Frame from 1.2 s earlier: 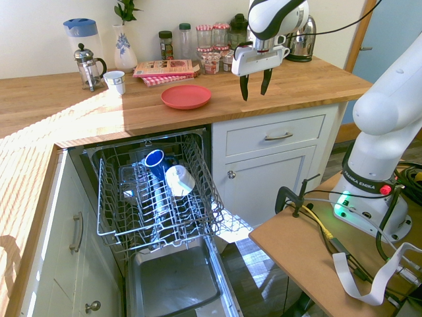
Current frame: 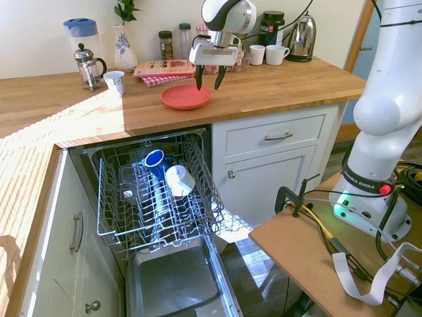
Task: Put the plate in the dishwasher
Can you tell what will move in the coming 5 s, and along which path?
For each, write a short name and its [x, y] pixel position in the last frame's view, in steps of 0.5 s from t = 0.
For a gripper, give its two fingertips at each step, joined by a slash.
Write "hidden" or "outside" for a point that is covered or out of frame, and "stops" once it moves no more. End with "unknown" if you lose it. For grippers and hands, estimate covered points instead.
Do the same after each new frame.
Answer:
red plate: [186, 97] [185, 97] [185, 97] [182, 97] [175, 97] [168, 98] [153, 121] [153, 158] [151, 198] [147, 216] [143, 217]
gripper: [216, 87]/[200, 87] [205, 90]/[189, 90] [205, 90]/[195, 89] [200, 90]/[196, 90] [197, 89]/[197, 89] [187, 79]/[187, 79] [172, 85]/[172, 85] [162, 127]/[162, 127] [146, 171]/[146, 171] [124, 195]/[124, 195] [121, 196]/[120, 197]

